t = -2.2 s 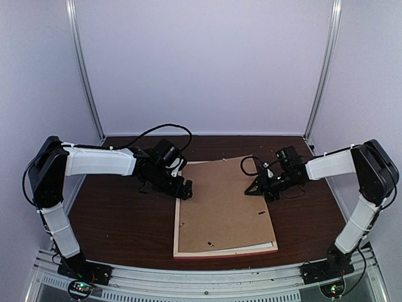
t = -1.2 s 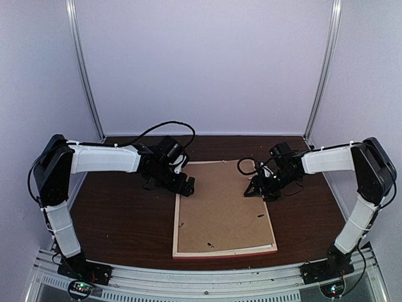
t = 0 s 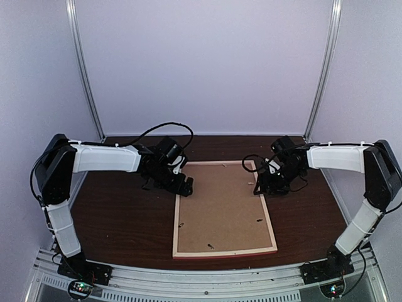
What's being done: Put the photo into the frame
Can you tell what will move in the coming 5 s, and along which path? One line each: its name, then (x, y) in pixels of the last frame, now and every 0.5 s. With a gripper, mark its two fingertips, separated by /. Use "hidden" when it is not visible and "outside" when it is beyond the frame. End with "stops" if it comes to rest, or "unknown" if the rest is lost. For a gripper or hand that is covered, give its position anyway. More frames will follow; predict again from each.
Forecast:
wooden picture frame: (222, 208) (222, 208) (222, 208) (224, 212) (223, 209) (219, 201) (217, 199) (214, 201) stops
brown backing board: (222, 208) (222, 208) (222, 208) (224, 211) (223, 208) (219, 200) (217, 198) (214, 200) stops
robot's left gripper: (170, 187)/(191, 193) (169, 191)/(190, 195) (169, 193)/(189, 197) (164, 187)/(183, 191) (159, 176)/(178, 182) (154, 188)/(174, 190) (165, 177)/(185, 177) (162, 171)/(182, 171) (163, 171)/(182, 171) (164, 176)/(180, 176) (165, 180)/(176, 181)
robot's right gripper: (254, 193)/(268, 195) (254, 193)/(267, 194) (257, 197)/(264, 197) (259, 195)/(262, 194) (251, 185)/(253, 184) (251, 181)/(254, 181) (251, 185)/(254, 186) (250, 191)/(253, 192) stops

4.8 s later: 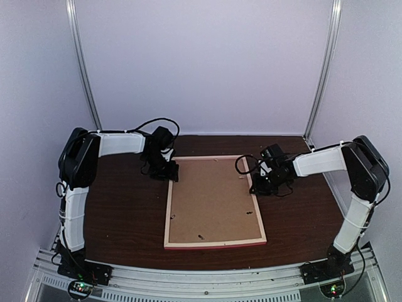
robot's left gripper: (164, 180)/(177, 181) (166, 179)/(175, 180) (169, 179)/(175, 180) (169, 179)/(176, 180) (165, 181)/(180, 184) (160, 194)/(178, 200) (161, 205)/(178, 214) (162, 210)/(175, 218) (165, 212)/(174, 218) (166, 213)/(173, 217) (165, 209)/(178, 216)

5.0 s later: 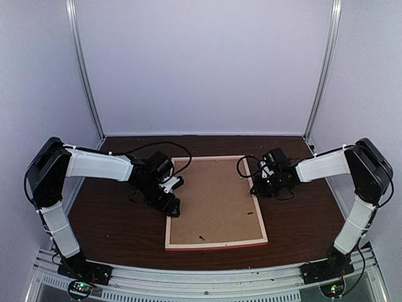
wooden picture frame: (214, 203) (214, 203) (214, 203) (214, 203) (212, 204) (209, 205) (207, 207) (204, 209) stops
brown backing board: (214, 203) (214, 203) (214, 203) (214, 203) (212, 204) (209, 205) (207, 206) (204, 209) stops
robot's left gripper: (165, 209)/(178, 215) (168, 187)/(183, 191) (165, 189)/(176, 191) (168, 190)/(174, 191) (168, 190)/(172, 191) (165, 190)/(169, 191) stops
robot's right gripper: (251, 193)/(254, 193) (251, 193)/(254, 193) (251, 193)/(254, 193) (251, 193)/(254, 193) (249, 194)/(253, 195) (245, 198)/(253, 199) (245, 199)/(258, 200) (241, 186)/(254, 186) (240, 188)/(254, 186) (238, 190)/(251, 188) (240, 187)/(250, 186)

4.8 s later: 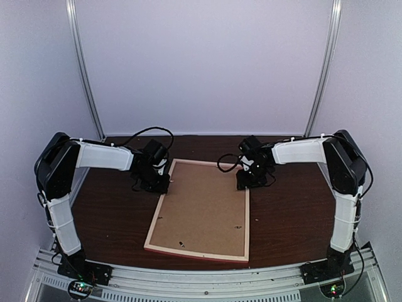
wooden picture frame: (202, 211) (202, 211) (202, 211) (202, 211) (202, 211) (202, 212) (202, 213) (203, 213) (208, 208) (210, 207) (212, 206)
brown backing board: (202, 210) (202, 210) (202, 210) (202, 210) (202, 211) (202, 212) (202, 213) (203, 212) (208, 208) (210, 207) (212, 206)
robot's right gripper: (239, 188)/(250, 186) (242, 185)/(250, 185) (244, 185)/(249, 185) (245, 185)/(250, 185) (246, 186)/(251, 185) (245, 185)/(254, 186) (244, 198)/(256, 199) (245, 201)/(251, 201) (246, 188)/(250, 188) (248, 187)/(259, 187) (249, 204)/(262, 203)

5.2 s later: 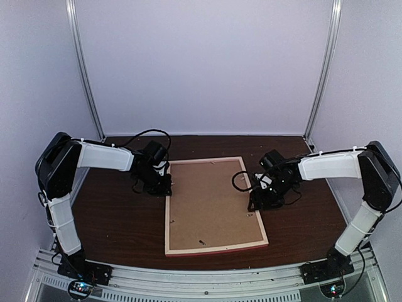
robot's right gripper: (248, 210)/(263, 209) (248, 216)/(263, 213) (249, 218)/(263, 214) (248, 216)/(260, 212) (250, 213)/(258, 211) (251, 212)/(258, 211) (252, 212)/(258, 212) (253, 212)/(258, 211) (251, 211)/(258, 211) (254, 211)/(258, 211) (255, 212)/(261, 211)

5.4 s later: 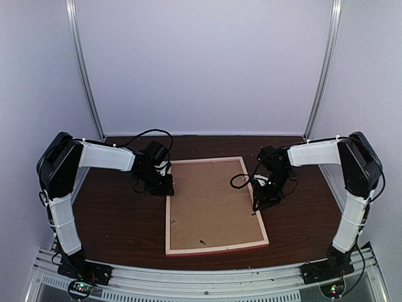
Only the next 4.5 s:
wooden picture frame: (213, 206) (214, 206) (217, 205) (212, 202) (208, 200) (207, 199) (203, 202) (202, 207) (215, 203) (216, 203)
brown backing board: (213, 206) (214, 206) (217, 205) (212, 202) (210, 201) (208, 199) (203, 201) (202, 206) (215, 202) (216, 202)
robot's left gripper: (166, 194)/(174, 194) (164, 194)/(178, 194) (158, 181)/(177, 186) (157, 168)/(173, 176) (163, 168)/(172, 172) (166, 169)/(169, 170) (152, 179)/(157, 179) (150, 192)/(158, 192) (158, 206)/(170, 207) (155, 200)/(174, 204)
robot's right gripper: (255, 210)/(263, 209) (254, 206)/(259, 206) (256, 194)/(258, 193) (249, 184)/(251, 183) (244, 183)/(250, 179) (258, 175)/(270, 173) (258, 192)/(273, 193) (252, 203)/(266, 205) (255, 184)/(270, 186) (262, 191)/(274, 192)

